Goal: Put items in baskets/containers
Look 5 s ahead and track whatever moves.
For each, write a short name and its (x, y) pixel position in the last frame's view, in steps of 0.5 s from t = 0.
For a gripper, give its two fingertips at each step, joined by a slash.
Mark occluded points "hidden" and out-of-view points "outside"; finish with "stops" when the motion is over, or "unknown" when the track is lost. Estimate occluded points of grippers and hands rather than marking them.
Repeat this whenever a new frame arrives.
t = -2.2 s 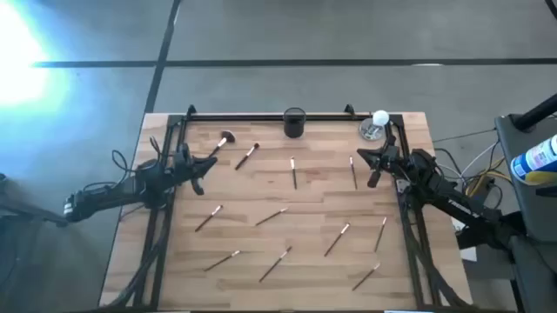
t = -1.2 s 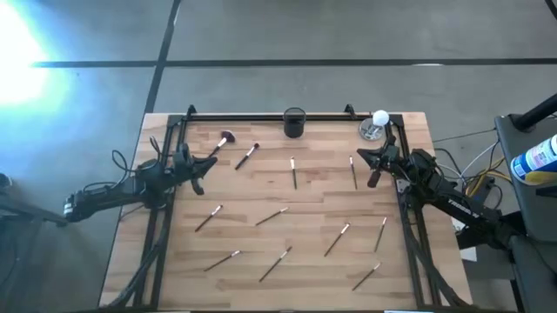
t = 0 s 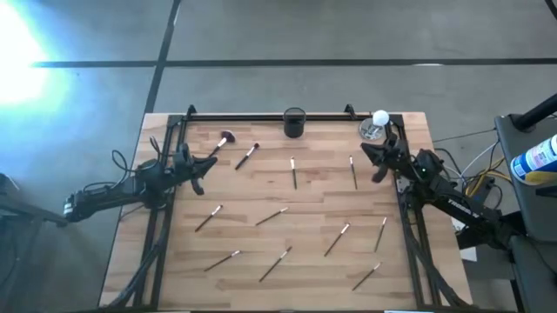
small thin makeup brush: (353, 172) (353, 172) (353, 172) (353, 172) (353, 172) (345, 167) (315, 135) (302, 105) (290, 114) (290, 117) (291, 119)
robot's right gripper: (361, 144)/(361, 144) (365, 145)/(365, 145) (358, 161)/(358, 161) (350, 159)/(355, 158) (346, 160)/(349, 159) (339, 158)/(339, 158) (310, 122)/(310, 122) (299, 92)/(299, 92) (285, 100)/(285, 99) stops

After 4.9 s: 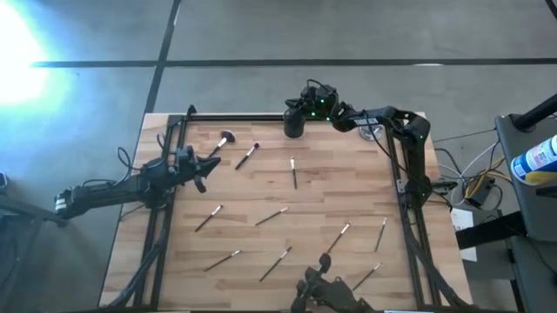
round-headed makeup brush: (247, 156) (247, 156) (247, 156) (247, 156) (247, 156) (246, 156) (262, 143) (277, 125) (294, 102) (295, 112) (297, 119)
robot's left gripper: (222, 162)/(222, 162) (228, 158)/(228, 158) (247, 152)/(247, 153) (256, 145)/(260, 148) (256, 147)/(260, 150) (258, 149)/(258, 149) (265, 131)/(265, 131) (284, 109)/(284, 109) (296, 92)/(296, 92) (299, 99)/(299, 100) (298, 100)/(299, 101)
robot's right gripper: (285, 103)/(286, 102) (292, 104)/(292, 103) (311, 131)/(311, 131) (323, 136)/(323, 136) (322, 138)/(322, 138) (322, 138)/(322, 138) (315, 142)/(315, 142) stops

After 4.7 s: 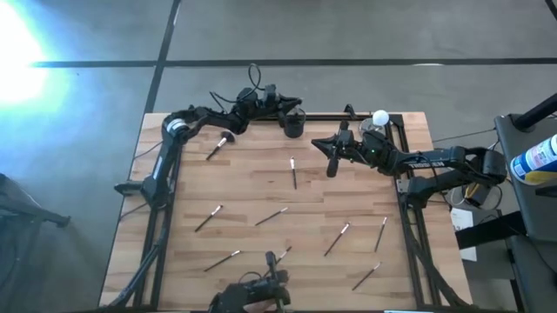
long thin makeup brush: (338, 239) (338, 239) (338, 239) (338, 239) (338, 239) (339, 239) (346, 238) (344, 230) (342, 226) stops
robot's left gripper: (299, 100)/(299, 101) (296, 100)/(297, 101) (272, 121)/(272, 121) (253, 151)/(253, 151) (254, 157)/(254, 157) stops
robot's right gripper: (312, 141)/(312, 141) (312, 143)/(312, 143) (316, 147)/(316, 147) (333, 175)/(334, 175) (340, 220)/(341, 220) (341, 228)/(348, 229) (341, 222)/(343, 222) (336, 211)/(336, 211) (328, 198)/(328, 198) (330, 204)/(333, 202) (328, 209)/(332, 206)

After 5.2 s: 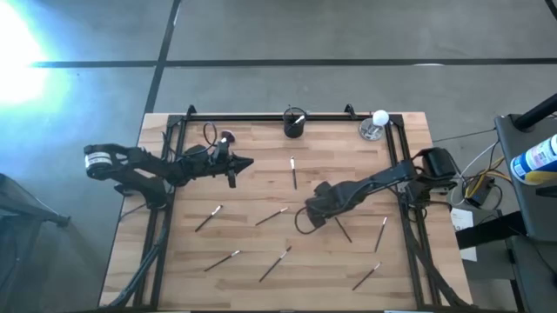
long thin makeup brush: (341, 226) (326, 202) (303, 124) (295, 118) (290, 116) stops
fan makeup brush: (221, 144) (221, 144) (221, 144) (221, 144) (221, 144) (221, 144) (221, 144) (221, 144) (229, 141) (239, 137) (245, 135)
robot's left gripper: (255, 161)/(255, 161) (255, 163)/(255, 163) (255, 161)/(255, 161) (257, 158)/(257, 158) (257, 159)/(257, 159) (251, 147)/(251, 147) (233, 140)/(234, 140) (225, 142)/(229, 144) (221, 142)/(225, 145) (226, 133)/(227, 134) (239, 132)/(239, 132)
robot's right gripper: (327, 209)/(329, 208) (310, 186)/(310, 186) (303, 109)/(303, 109) (294, 95)/(294, 95) (286, 103)/(287, 102) (291, 108)/(291, 107) (305, 137)/(306, 137) (314, 143)/(314, 143) stops

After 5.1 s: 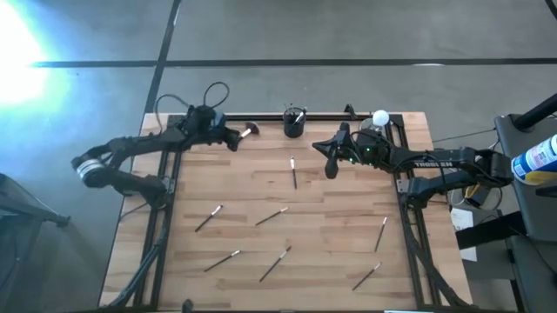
fan makeup brush: (245, 135) (245, 135) (246, 131) (248, 127) (257, 136) (265, 138) (271, 141) (279, 141) (297, 110) (292, 113) (289, 118)
robot's left gripper: (239, 133)/(240, 133) (253, 127)/(258, 131) (252, 128)/(254, 130) (258, 116)/(258, 116) (259, 129)/(259, 129) (268, 132)/(268, 132) (269, 135)/(269, 135) (266, 133)/(266, 137) (259, 143)/(259, 147) (257, 147)/(257, 151) (257, 148)/(257, 151)
robot's right gripper: (312, 145)/(312, 145) (312, 147)/(312, 147) (312, 148)/(312, 147) (312, 149)/(312, 149) (305, 152)/(305, 150) (276, 154)/(276, 146) (262, 146)/(263, 139) (273, 141)/(273, 139) (293, 109)/(293, 107) (289, 110)/(290, 108) (291, 107)/(294, 104)

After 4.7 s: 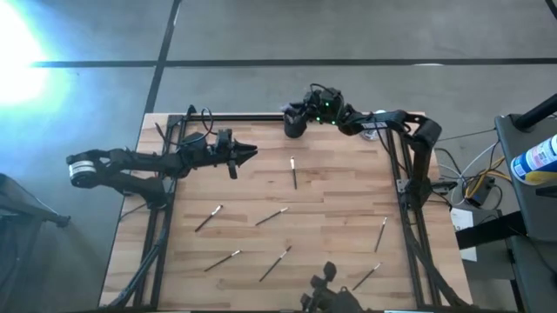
medium slim makeup brush: (209, 218) (209, 218) (209, 218) (209, 218) (209, 218) (209, 218) (218, 208) (245, 176) (267, 149) (280, 135) (292, 120)
robot's left gripper: (257, 147)/(257, 151) (257, 149)/(257, 153) (256, 163)/(256, 163) (236, 189)/(236, 189) (219, 201)/(224, 204) (219, 205)/(224, 208) (224, 200)/(224, 200) (254, 166)/(254, 166) (266, 114)/(266, 114) (298, 100)/(298, 100) (297, 106)/(297, 106)
robot's right gripper: (288, 109)/(291, 106) (296, 112)/(297, 110) (307, 143)/(307, 142) (319, 150)/(319, 150) stops

